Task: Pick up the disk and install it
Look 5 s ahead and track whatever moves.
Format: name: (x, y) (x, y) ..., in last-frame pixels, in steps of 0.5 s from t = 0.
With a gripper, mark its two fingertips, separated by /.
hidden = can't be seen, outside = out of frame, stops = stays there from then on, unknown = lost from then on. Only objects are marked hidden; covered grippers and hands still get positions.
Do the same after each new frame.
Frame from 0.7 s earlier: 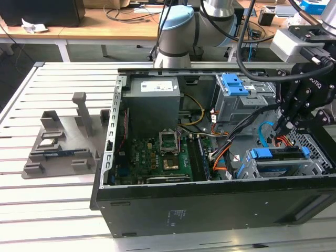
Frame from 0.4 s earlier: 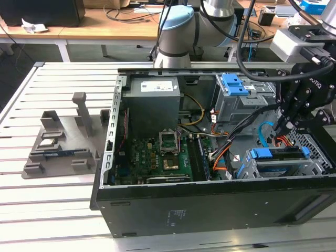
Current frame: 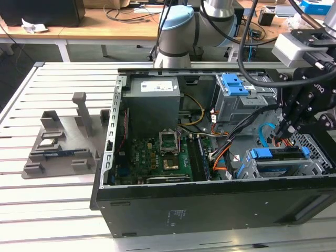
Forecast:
gripper: (282, 133)/(283, 135) (283, 140)/(285, 142) (284, 146)/(285, 149) (286, 149)/(287, 152) (286, 149)/(287, 151) (285, 148)/(287, 150) (283, 144)/(284, 146) (283, 143)/(284, 145) (283, 143)/(284, 145) (284, 133)/(290, 140) (293, 122)/(293, 122)

